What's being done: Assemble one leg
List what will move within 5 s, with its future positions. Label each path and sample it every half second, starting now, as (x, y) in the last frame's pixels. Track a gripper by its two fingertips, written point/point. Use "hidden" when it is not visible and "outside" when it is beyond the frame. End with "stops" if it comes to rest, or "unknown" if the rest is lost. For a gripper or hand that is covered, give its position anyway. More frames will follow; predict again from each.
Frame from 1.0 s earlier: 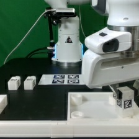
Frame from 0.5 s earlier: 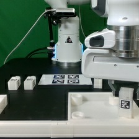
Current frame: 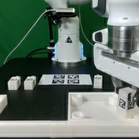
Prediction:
gripper: (122, 95)/(131, 100) (122, 95)/(129, 100) (116, 94)/outside (114, 98)/outside (113, 101)/outside (120, 100)/(132, 98) (120, 98)/(133, 100) (122, 97)/(132, 101) (124, 96)/(129, 102) (118, 95)/(136, 105) (112, 98)/outside

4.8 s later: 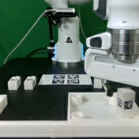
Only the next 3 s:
white table leg with tags: (126, 103) (126, 103) (126, 103) (124, 103) (121, 103) (112, 102) (122, 100)
white square tabletop: (104, 107) (104, 107) (103, 107) (101, 107) (96, 106) (89, 105) (94, 106)
gripper: (112, 96)/outside (111, 100)/outside (116, 101)/(133, 100) (119, 101)/(132, 100) (115, 98)/(128, 101) (106, 96)/(116, 101) (102, 93)/(122, 104)

